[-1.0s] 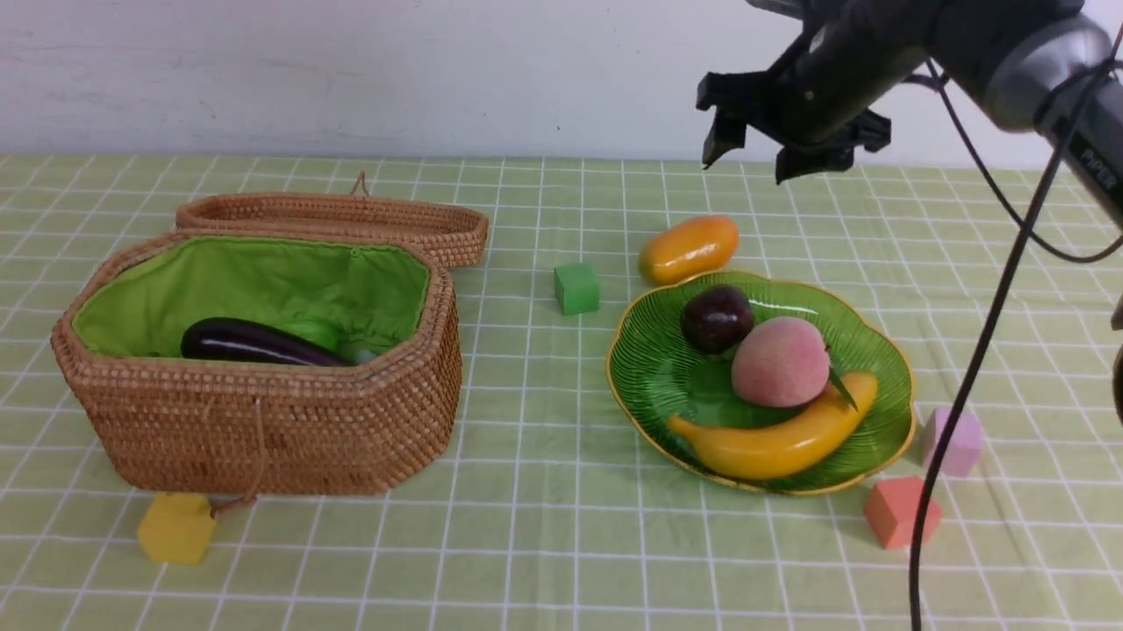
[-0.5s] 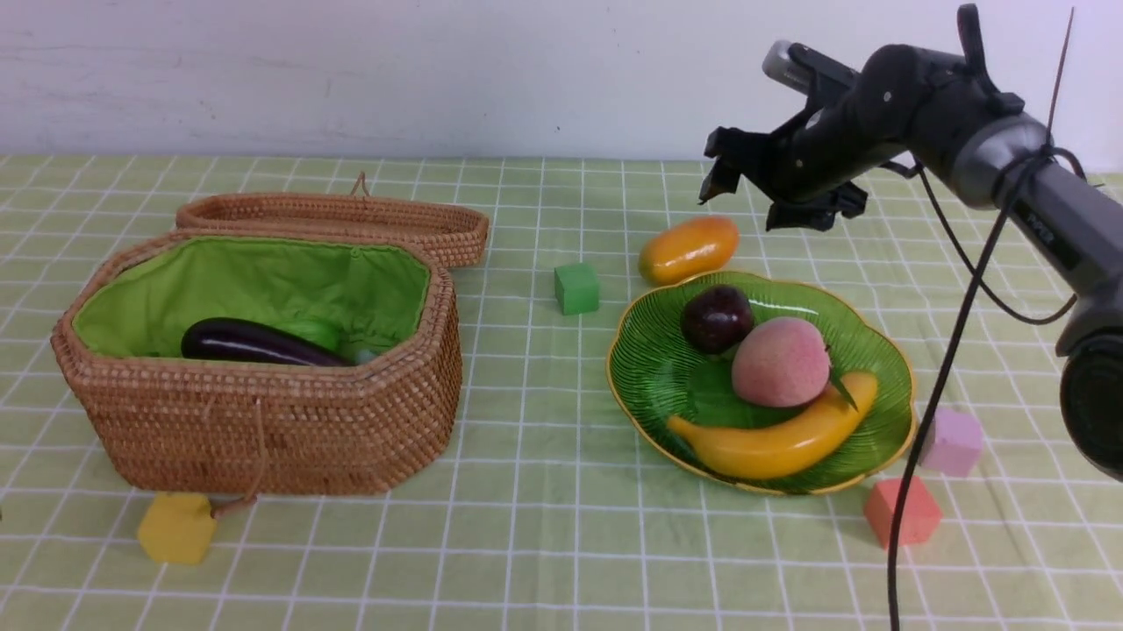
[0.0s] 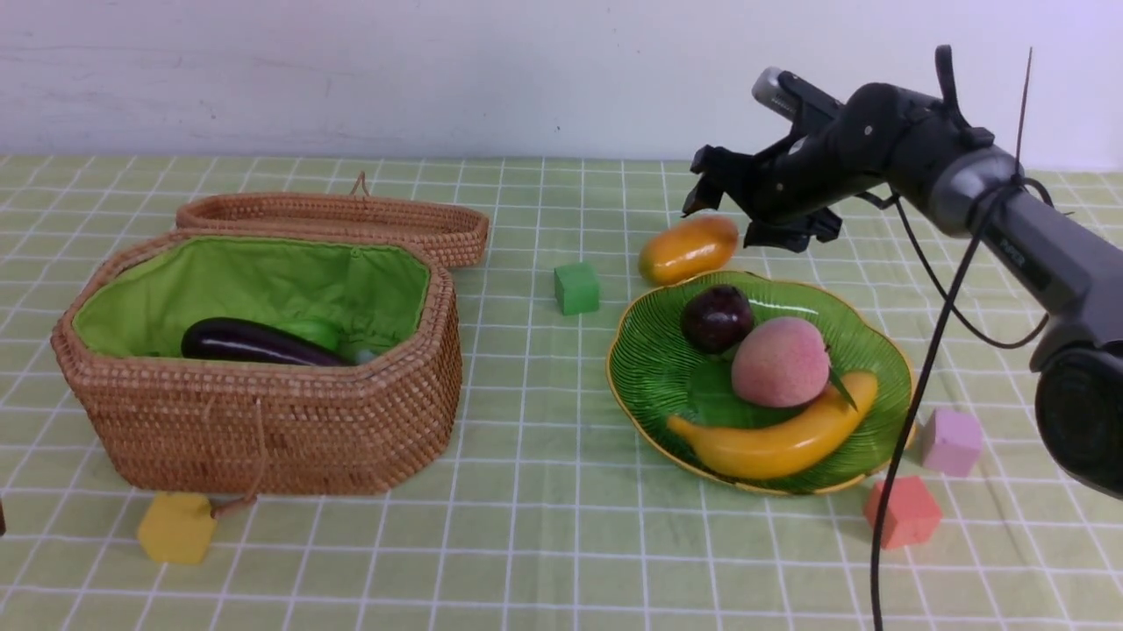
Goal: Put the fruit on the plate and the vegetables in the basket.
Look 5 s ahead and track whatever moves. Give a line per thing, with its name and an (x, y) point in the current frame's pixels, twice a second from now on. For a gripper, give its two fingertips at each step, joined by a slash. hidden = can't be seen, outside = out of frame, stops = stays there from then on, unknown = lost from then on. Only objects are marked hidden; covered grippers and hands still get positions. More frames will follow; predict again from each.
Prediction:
orange mango: (688, 249) (683, 249) (679, 249) (680, 251) (684, 252) (691, 248) (709, 217) (797, 153) (802, 208) (741, 317) (713, 357)
robot's left gripper: outside outside (28, 515)/(31, 516) (37, 514)/(40, 516) (37, 514)/(40, 516) (37, 514)/(40, 516) (43, 523)/(45, 525) (49, 538)/(51, 540) outside outside outside
robot's right gripper: (690, 205)/(746, 235) (674, 219)/(728, 248) (664, 219)/(719, 244) (659, 225)/(714, 249) (656, 230)/(711, 247) (660, 250)/(711, 262) (668, 217)/(718, 227) (763, 171)/(825, 160) (842, 141)/(917, 130) (699, 332)/(760, 317) (682, 341)/(760, 322)

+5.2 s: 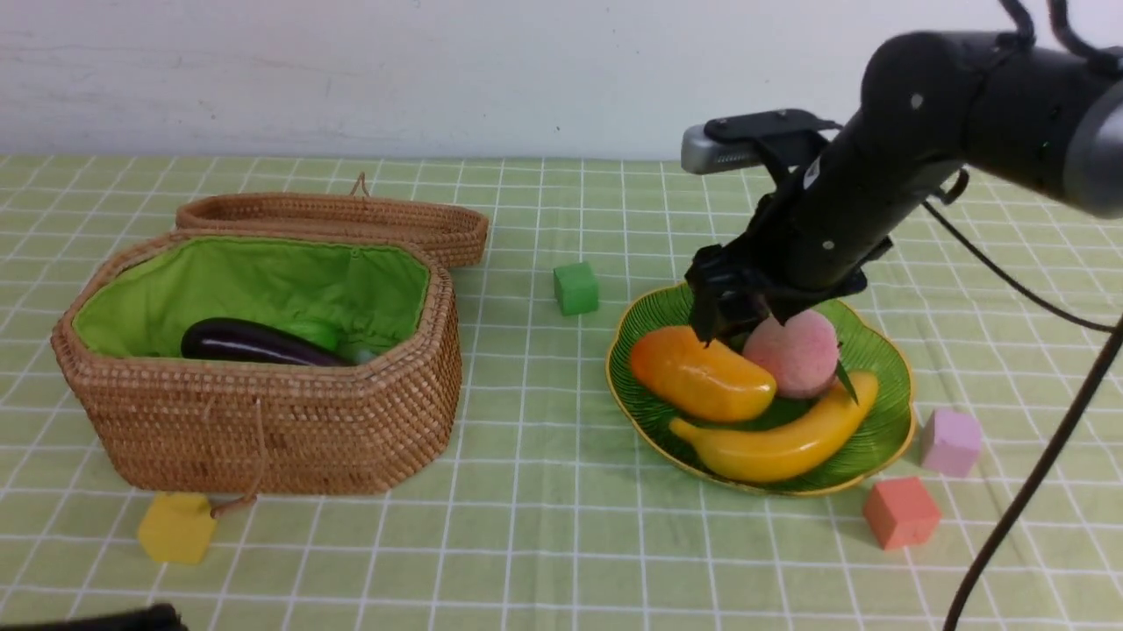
robot's right gripper: (700, 325)/(770, 307) (894, 260)/(894, 260) outside outside outside outside stops

